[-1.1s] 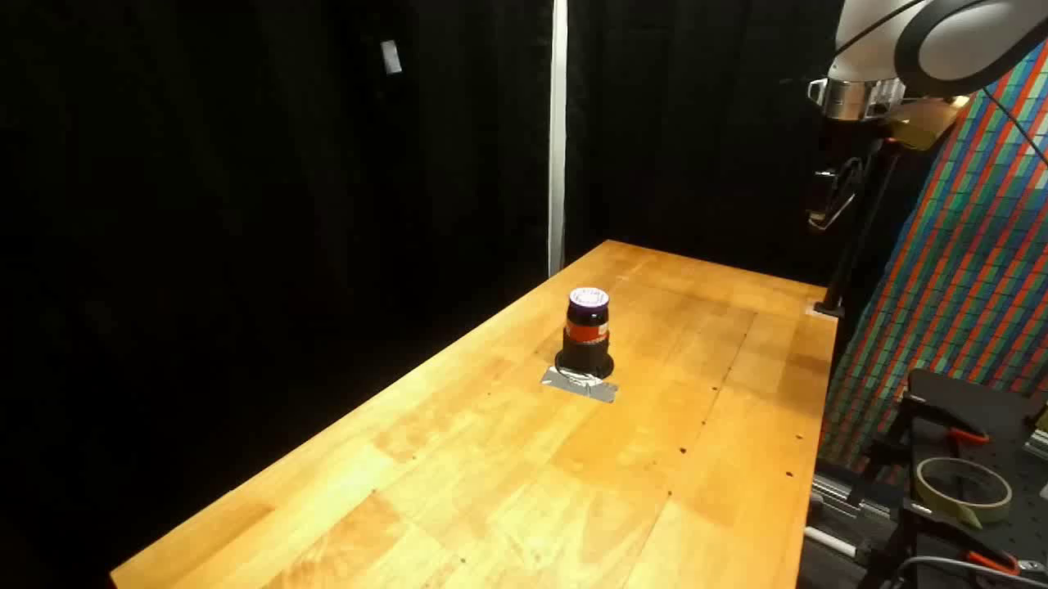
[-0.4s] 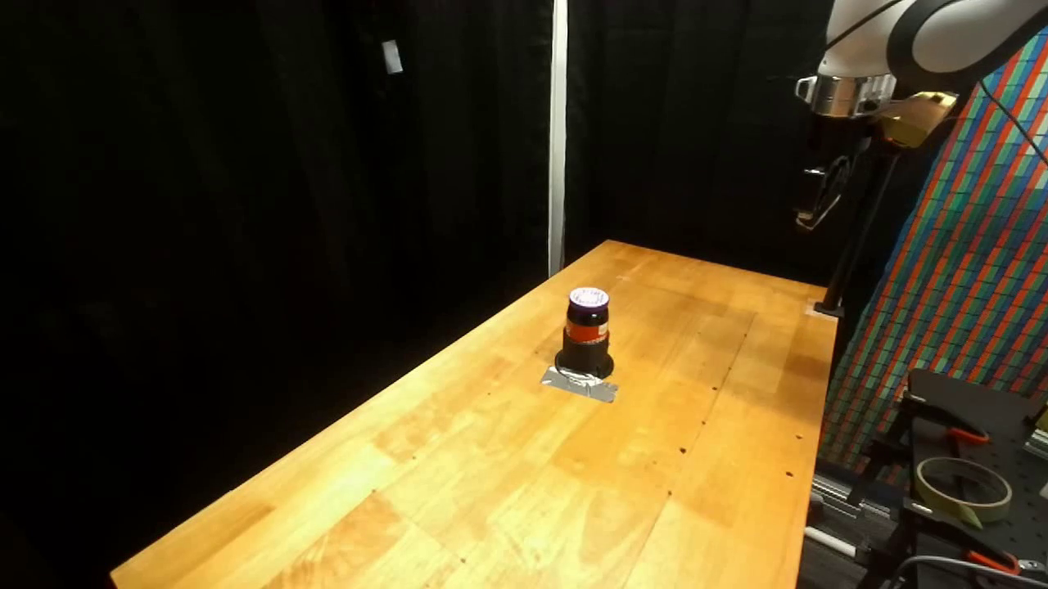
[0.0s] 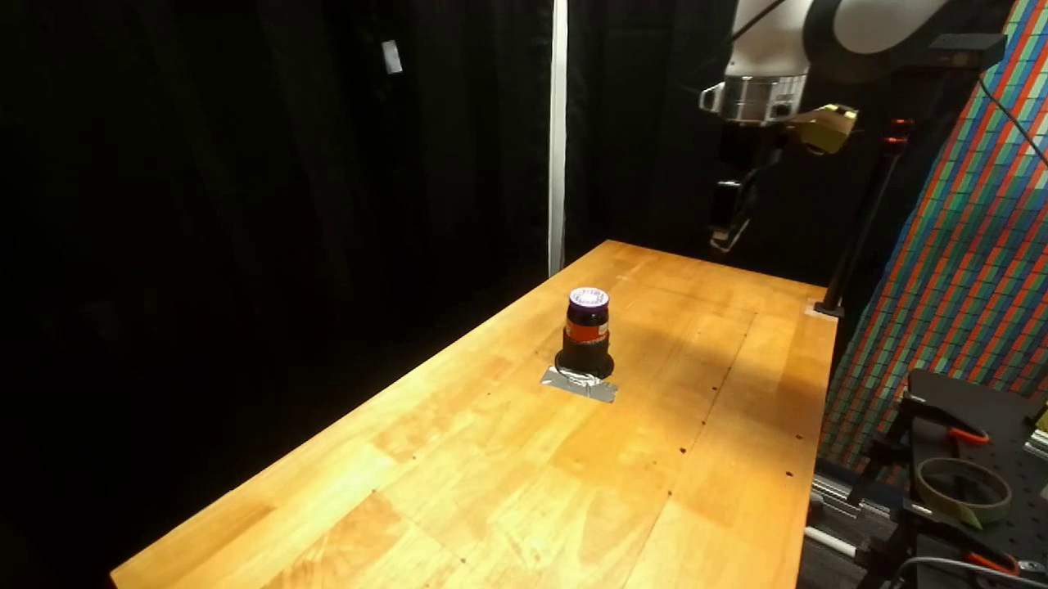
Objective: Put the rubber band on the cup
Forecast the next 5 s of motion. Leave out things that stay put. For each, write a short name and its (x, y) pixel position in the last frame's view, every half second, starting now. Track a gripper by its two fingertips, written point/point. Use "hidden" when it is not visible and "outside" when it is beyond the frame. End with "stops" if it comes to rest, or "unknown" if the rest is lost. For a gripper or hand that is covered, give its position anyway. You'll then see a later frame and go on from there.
thin white rubber band: (735, 236) (626, 275) (582, 284) (578, 292) (581, 297) (584, 300) (582, 301) (581, 302) (580, 304) (576, 305) (570, 309)
gripper: (736, 230)/(720, 252) (631, 267)/(610, 291) (591, 272)/(567, 295) (590, 282)/(569, 303) (593, 297)/(575, 316) (596, 303)/(579, 320) (592, 302)/(575, 319) (592, 305)/(574, 320) (592, 306)/(572, 322) (587, 307)/(565, 322) (576, 306)/(550, 321)

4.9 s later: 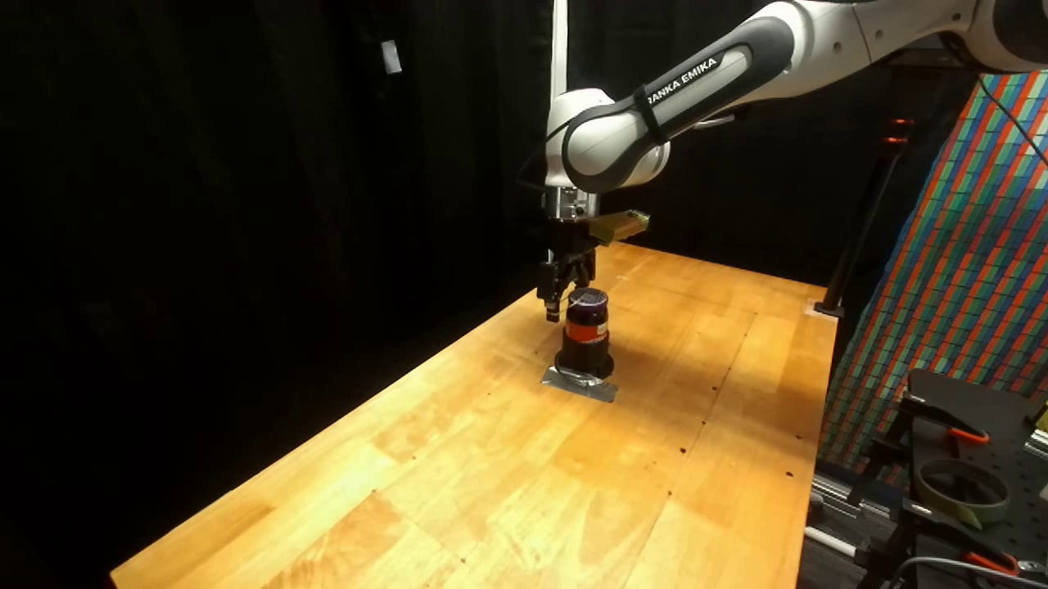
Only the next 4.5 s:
thin white rubber band: (570, 308) (571, 314) (584, 311) stops
gripper: (580, 306)/(555, 321) (581, 313)/(556, 329) (598, 311)/(573, 327) (605, 311)/(580, 327) (619, 313)/(595, 328) (634, 321)/(615, 335) (630, 325)/(624, 329) (612, 309)/(610, 311) (615, 300)/(613, 301) (642, 306)/(634, 314)

